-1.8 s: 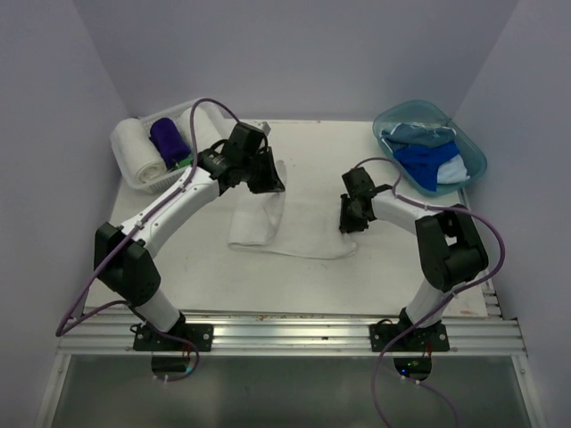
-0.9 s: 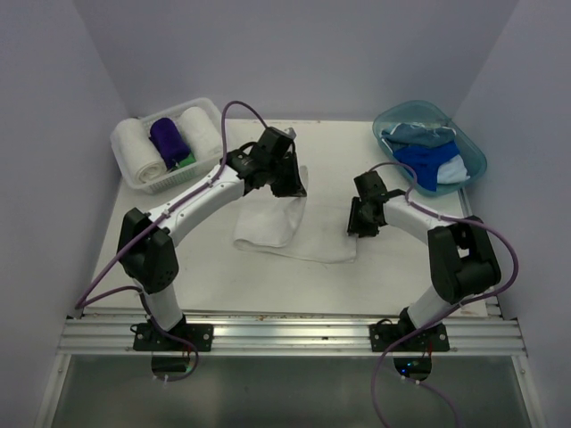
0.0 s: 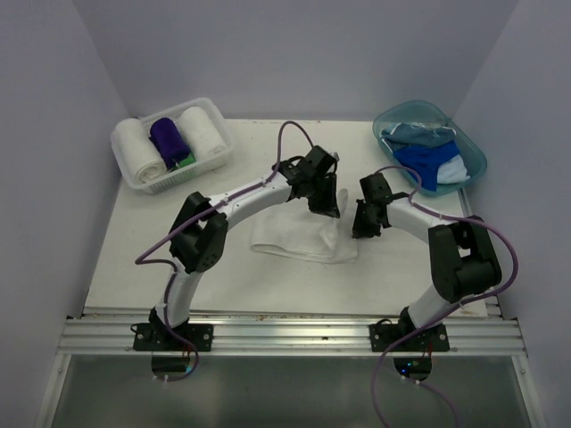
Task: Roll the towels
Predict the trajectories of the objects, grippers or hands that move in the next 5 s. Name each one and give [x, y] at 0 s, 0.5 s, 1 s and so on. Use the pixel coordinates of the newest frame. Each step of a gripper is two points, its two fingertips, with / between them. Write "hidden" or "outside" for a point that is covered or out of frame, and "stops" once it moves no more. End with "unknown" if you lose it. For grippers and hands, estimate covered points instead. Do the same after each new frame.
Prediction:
white towel: [305, 228] [304, 228] [294, 222] [291, 221] [295, 223] [299, 226] stops
robot's left gripper: [339, 216]/[339, 216] [330, 213]/[330, 213] [259, 172]/[259, 172] [235, 165]/[235, 165] [280, 181]/[280, 181] [325, 207]/[325, 207] [335, 221]/[335, 221] [321, 205]/[339, 208] [265, 238]/[284, 235] [255, 242]/[274, 235] [259, 244]/[278, 233]
robot's right gripper: [354, 236]/[355, 236] [354, 236]/[355, 236] [353, 234]/[354, 235] [353, 234]/[354, 235] [352, 234]/[353, 234] [352, 234]/[353, 234] [352, 234]/[353, 234] [361, 230]/[371, 234] [333, 223]/[351, 228] [321, 221]/[342, 222] [323, 221]/[345, 223]

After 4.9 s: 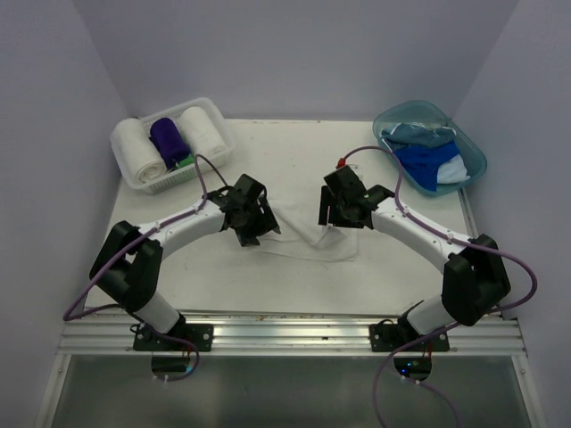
robot's left gripper: [260, 242]/[279, 232] [258, 244]/[274, 235] [264, 241]/[264, 241] [262, 234]/[262, 234] [250, 243]/[261, 237] [254, 246]/[268, 239] [253, 244]/[271, 237] [261, 240]/[273, 237] [262, 245]/[276, 242] [260, 248]/[272, 244] [260, 247]/[271, 245]
robot's right gripper: [323, 221]/[345, 222] [321, 225]/[342, 227] [330, 229]/[330, 229] [340, 227]/[340, 227] [345, 249]/[355, 250] [337, 248]/[352, 252] [332, 262]/[348, 268] [336, 261]/[344, 264] [338, 262]/[342, 264] [344, 249]/[344, 249] [353, 238]/[353, 238]

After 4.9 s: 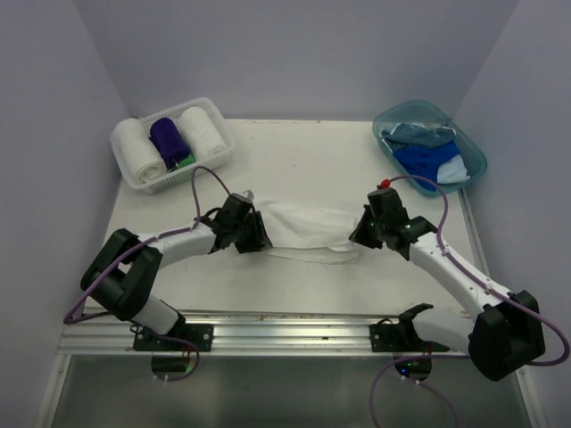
robot's left gripper: [260, 247]/[271, 245] [262, 246]/[269, 244] [260, 241]/[273, 237] [260, 239]/[276, 231] [246, 244]/[263, 236] [256, 247]/[263, 244] [256, 240]/[256, 240] [246, 255]/[256, 250] [254, 230]/[268, 226] [259, 241]/[271, 238] [260, 244]/[271, 241]
robot's right gripper: [351, 237]/[351, 237] [358, 247]/[358, 247] [359, 255]/[359, 255] [359, 250]/[359, 250] [360, 250]/[360, 250] [360, 250]/[360, 250] [362, 228]/[362, 228] [360, 254]/[374, 258] [354, 222]/[364, 225] [353, 224]/[361, 227] [363, 222]/[363, 222]

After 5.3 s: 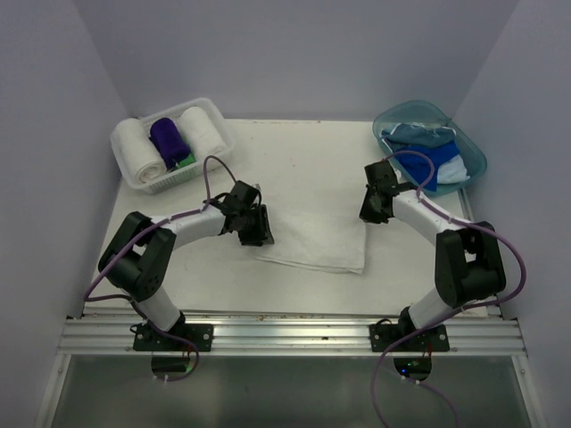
white towel: [309, 240] [308, 241] [303, 241] [292, 239] [290, 237] [287, 232] [285, 222] stops
robot's left gripper: [262, 244]/[273, 241] [262, 237]/[274, 235] [271, 224]/[282, 223] [261, 257]/[274, 256] [252, 252]/[262, 250] [250, 261]/[261, 259] [252, 249]/[263, 247] [251, 260]/[261, 258] [244, 263]/[259, 260] [249, 269]/[257, 268] [254, 270]/[254, 270]
robot's right gripper: [367, 219]/[367, 219] [365, 227]/[374, 229] [355, 253]/[359, 254] [324, 193]/[330, 195] [322, 208]/[329, 209] [315, 216]/[321, 216] [322, 217]/[331, 217] [300, 267]/[302, 267] [302, 265]/[314, 264] [307, 275]/[317, 274] [312, 274]/[312, 274]

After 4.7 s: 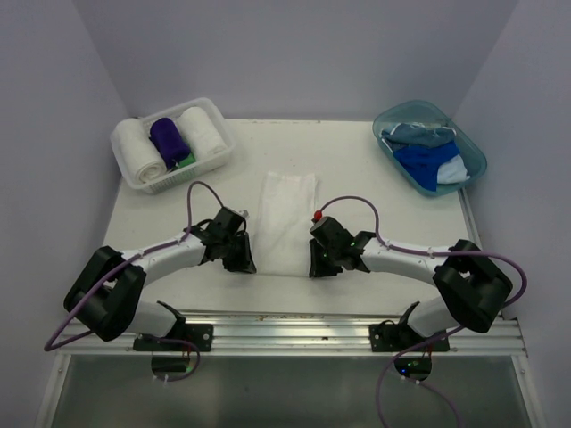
white towel: [285, 225] [287, 222] [288, 210] [286, 207] [284, 215] [284, 222] [284, 222] [284, 222] [284, 222] [284, 217] [285, 212]
robot's left gripper: [253, 270]/[255, 270] [256, 263]/[256, 263] [262, 242]/[262, 242] [259, 230]/[259, 230] [250, 265]/[257, 262] [260, 244]/[260, 244] [259, 250]/[259, 250] [246, 274]/[258, 271] [255, 272]/[260, 270] [256, 266]/[256, 266] [261, 239]/[261, 239]
robot's right gripper: [310, 274]/[314, 274] [314, 268]/[314, 268] [316, 241]/[316, 241] [316, 230]/[316, 230] [312, 264]/[320, 264] [307, 246]/[308, 246] [309, 251]/[312, 251] [308, 268]/[322, 266] [308, 270]/[316, 269] [311, 268]/[311, 268] [305, 241]/[305, 241]

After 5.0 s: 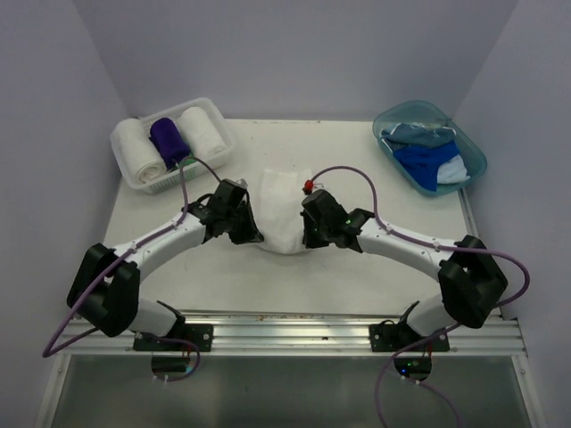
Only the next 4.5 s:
white towel: [285, 212] [285, 207] [285, 205] [285, 205] [285, 204] [280, 229] [275, 240] stops
robot's left gripper: [261, 239]/[261, 239] [264, 222]/[264, 222] [266, 223]/[266, 223] [265, 223]/[265, 223] [256, 218]/[268, 213] [238, 259]/[261, 248] [240, 269]/[262, 255] [244, 279]/[262, 263] [250, 273]/[265, 259] [252, 265]/[256, 261]
robot's right gripper: [305, 240]/[305, 240] [311, 222]/[311, 222] [309, 224]/[316, 223] [295, 216]/[298, 216] [296, 220]/[298, 220] [288, 252]/[290, 252] [282, 258]/[285, 258] [280, 256]/[283, 256] [282, 258]/[286, 258] [284, 257]/[297, 253]

